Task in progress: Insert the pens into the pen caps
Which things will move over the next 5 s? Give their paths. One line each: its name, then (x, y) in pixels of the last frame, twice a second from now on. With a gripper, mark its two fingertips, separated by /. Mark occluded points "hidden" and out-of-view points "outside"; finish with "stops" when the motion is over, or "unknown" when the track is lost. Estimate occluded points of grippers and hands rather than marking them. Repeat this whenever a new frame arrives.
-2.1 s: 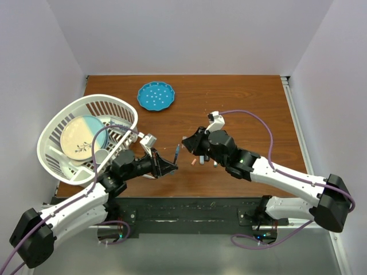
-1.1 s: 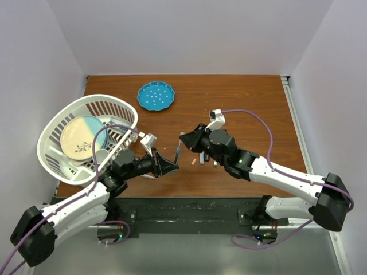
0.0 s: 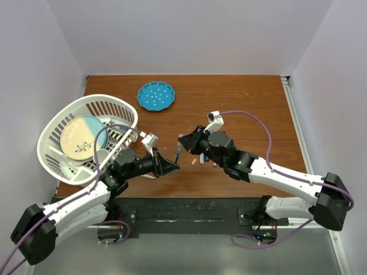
blue pen: (177, 158) (178, 157) (181, 155) (182, 152) (181, 155) (181, 159) (182, 159) (186, 162) (190, 156) (219, 154) (225, 162)
clear pen cap: (180, 139) (182, 140) (182, 138) (183, 135) hidden hidden (184, 146) hidden hidden hidden (226, 150)
robot's left gripper: (178, 166)/(178, 166) (180, 163)/(180, 163) (184, 161)/(184, 161) (184, 155)/(184, 155) (183, 160)/(183, 160) (184, 164)/(184, 165) (185, 166)/(185, 166) (188, 169)/(188, 170) (187, 160)/(190, 164) (171, 154)/(181, 161) (155, 147)/(170, 154)
robot's right gripper: (180, 139)/(181, 139) (180, 142)/(182, 142) (180, 141)/(182, 142) (181, 156)/(182, 155) (179, 151)/(191, 148) (178, 137)/(188, 135) (182, 140)/(183, 140) (186, 146)/(186, 146) (190, 137)/(191, 137) (223, 133)/(224, 133) (225, 147)/(226, 147)

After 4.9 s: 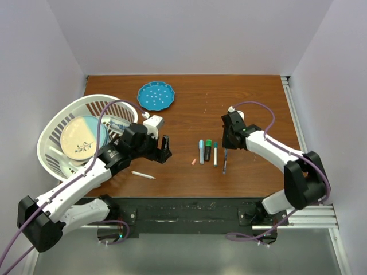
white pen: (143, 175) (143, 175) (143, 175) (143, 175) (143, 175) hidden hidden (179, 161) (179, 162) (178, 167) (175, 171)
robot's left gripper: (156, 148)/(171, 154) (154, 142)/(168, 149) (142, 130)/(158, 138) (128, 129)/(143, 138) (122, 129)/(138, 138) (125, 130)/(139, 139) (156, 150)/(164, 164) (161, 148)/(165, 165) (169, 148)/(171, 164) (172, 149)/(172, 165) (173, 149)/(174, 163)
robot's right gripper: (226, 145)/(226, 145) (221, 146)/(227, 147) (183, 150)/(191, 148) (148, 174)/(154, 168) (145, 178)/(148, 172) (167, 180)/(167, 180) (180, 170)/(180, 170) (184, 164)/(184, 164) stops

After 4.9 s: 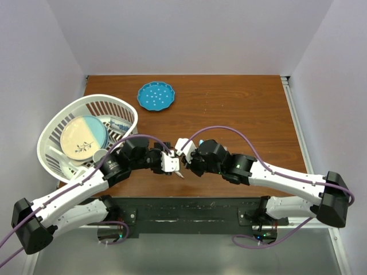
white pen: (175, 170) (173, 174) hidden hidden (178, 171) (178, 169) (186, 155) (188, 149) (178, 155) (164, 163) (156, 163)
robot's left gripper: (173, 149)/(174, 164) (171, 160)/(170, 173) (176, 162)/(173, 172) (176, 166)/(174, 174) (179, 170)/(179, 171) (179, 170)/(179, 171) (187, 154)/(188, 155) (188, 146)/(188, 147) (186, 148)/(186, 148) (182, 143)/(183, 144) (157, 151)/(164, 151)
robot's right gripper: (184, 164)/(184, 164) (193, 154)/(197, 152) (219, 146)/(223, 145) (221, 146)/(225, 145) (225, 145)/(229, 144) (221, 150)/(225, 149) (197, 167)/(205, 163) (184, 160)/(191, 155) (177, 158)/(184, 152) (182, 154)/(185, 152) (195, 154)/(200, 152)

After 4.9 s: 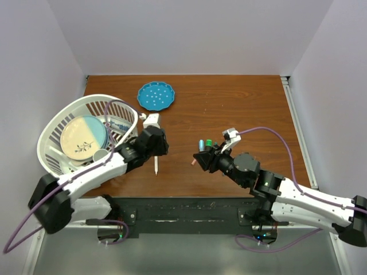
white pen: (156, 163) (157, 163) (161, 168) (172, 170) (183, 171) (184, 174) (186, 175) (188, 173) (195, 161) (213, 146) (229, 143)
robot's left gripper: (161, 146)/(167, 145) (150, 162)/(157, 162) (155, 163)/(157, 163) (173, 167)/(173, 167) (185, 171)/(185, 171) (186, 172)/(186, 172) (188, 172)/(188, 172) (189, 172)/(189, 172) (171, 122)/(183, 123) (162, 150)/(172, 154) (182, 164)/(189, 168)
robot's right gripper: (194, 154)/(198, 153) (201, 154)/(206, 152) (203, 155)/(208, 154) (196, 156)/(204, 147) (195, 164)/(197, 153) (194, 175)/(194, 163) (192, 175)/(190, 164) (189, 170)/(189, 170) (189, 166)/(190, 165) (209, 147)/(210, 147) (225, 146)/(226, 146)

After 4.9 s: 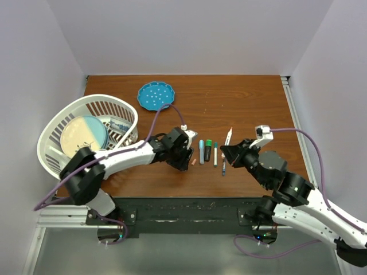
white pen: (227, 143) (236, 144) (237, 145) (240, 147) (226, 152) (211, 158) (197, 160) (188, 154) (189, 151) stops
orange pen cap: (194, 162) hidden hidden hidden hidden hidden (188, 132) (189, 126) (188, 128) (187, 128) (187, 131)
robot's left gripper: (180, 164)/(187, 169) (188, 162)/(195, 166) (190, 161)/(196, 164) (191, 161)/(194, 163) (194, 162)/(194, 162) (188, 166)/(188, 166) (188, 125)/(188, 125) (188, 127)/(188, 127) (188, 129)/(188, 129) (188, 128)/(188, 128) (187, 132)/(187, 132)
robot's right gripper: (222, 146)/(223, 146) (230, 148)/(231, 148) (230, 148)/(231, 148) (234, 150)/(235, 149) (236, 149)/(237, 149) (221, 153)/(222, 153) (191, 166)/(192, 165) (184, 159)/(185, 159) (185, 156)/(185, 155) stops

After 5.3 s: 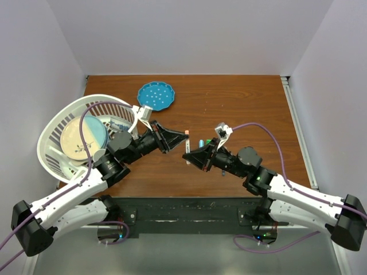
white pen: (188, 150) (187, 148) (184, 151) (186, 153) (183, 157) (181, 158) (179, 161) (179, 163) (178, 156) (181, 152) (185, 151)
orange pen cap: (187, 134) (186, 133) (183, 138) (184, 139) (180, 142) (178, 144) (174, 146) (173, 148) (175, 141) (181, 138) (186, 139)
robot's left gripper: (187, 135)/(187, 135) (187, 136)/(190, 138) (185, 127)/(192, 134) (188, 130)/(191, 132) (189, 140)/(189, 141) (185, 139)/(186, 139) (181, 143)/(181, 143) (180, 145)/(180, 146) (180, 142)/(181, 142) (182, 134)/(183, 134) (188, 137)/(189, 137)
robot's right gripper: (184, 154)/(184, 154) (183, 152)/(184, 151) (181, 157)/(181, 156) (182, 157)/(182, 156) (183, 161)/(183, 160) (178, 158)/(178, 157) (177, 161)/(178, 160) (176, 164)/(176, 163) (175, 162)/(176, 162) (202, 151)/(214, 139) (215, 149)/(232, 146)

